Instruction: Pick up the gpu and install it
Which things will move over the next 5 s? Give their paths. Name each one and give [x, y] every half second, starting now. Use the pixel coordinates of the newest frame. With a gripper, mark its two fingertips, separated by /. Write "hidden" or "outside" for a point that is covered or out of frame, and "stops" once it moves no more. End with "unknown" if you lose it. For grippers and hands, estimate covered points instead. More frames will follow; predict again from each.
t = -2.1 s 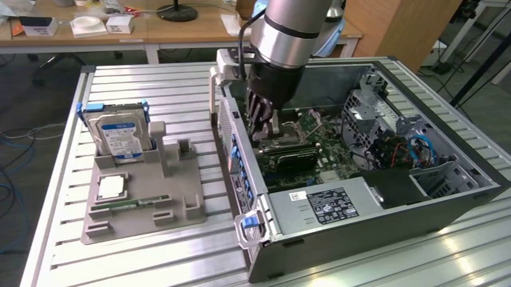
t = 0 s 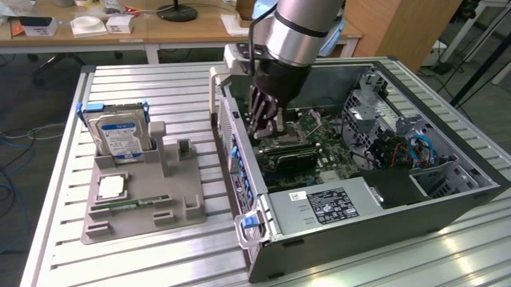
gripper: [253, 145]/[253, 145] [260, 145]/[260, 145] [268, 145]/[268, 145] [275, 146]/[275, 146] [282, 149]/[282, 149] [289, 151]/[289, 151] [297, 152]/[298, 152] stops

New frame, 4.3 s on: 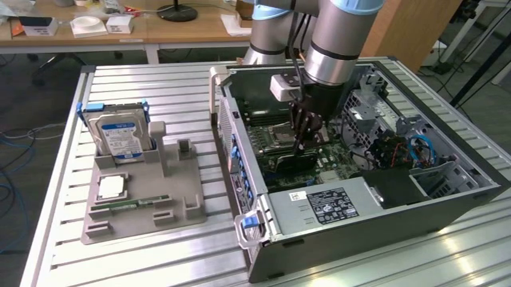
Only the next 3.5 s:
gripper: [297, 154]/[297, 154] [297, 155]/[297, 155] [297, 154]/[297, 154] [298, 148]/[298, 148] [301, 141]/[301, 141] [301, 138]/[301, 139] stops

